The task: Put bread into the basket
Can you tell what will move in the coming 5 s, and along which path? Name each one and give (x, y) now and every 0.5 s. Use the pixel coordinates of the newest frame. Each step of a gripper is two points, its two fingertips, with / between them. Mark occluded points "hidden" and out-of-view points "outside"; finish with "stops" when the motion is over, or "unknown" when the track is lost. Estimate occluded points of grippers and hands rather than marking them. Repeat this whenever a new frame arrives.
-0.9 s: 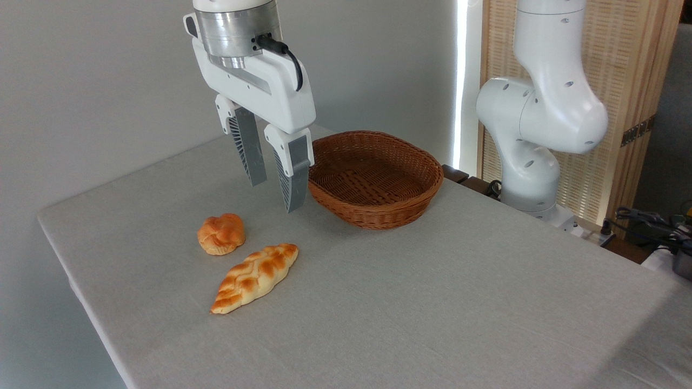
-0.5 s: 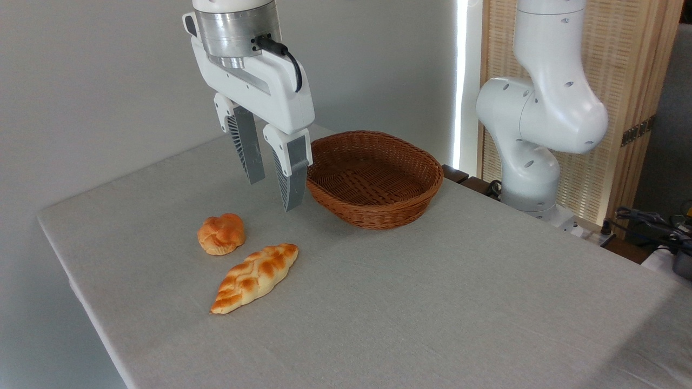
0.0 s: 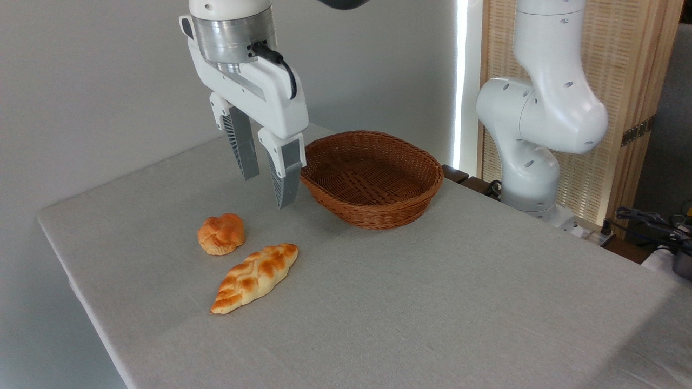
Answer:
round knotted bread roll: (222, 233) (222, 233) (222, 233) (223, 234) (223, 234) (226, 225) (260, 178) (333, 143) (339, 146) (358, 179) (358, 179)
robot gripper: (251, 178)/(287, 206) (211, 183)/(231, 212) (205, 212)/(221, 241) (211, 222)/(223, 249) (213, 223)/(224, 250) (221, 221)/(226, 233) (253, 174)/(259, 184) (325, 139)/(330, 149) (332, 143)/(336, 152) (321, 134)/(331, 152) (280, 149)/(304, 169)

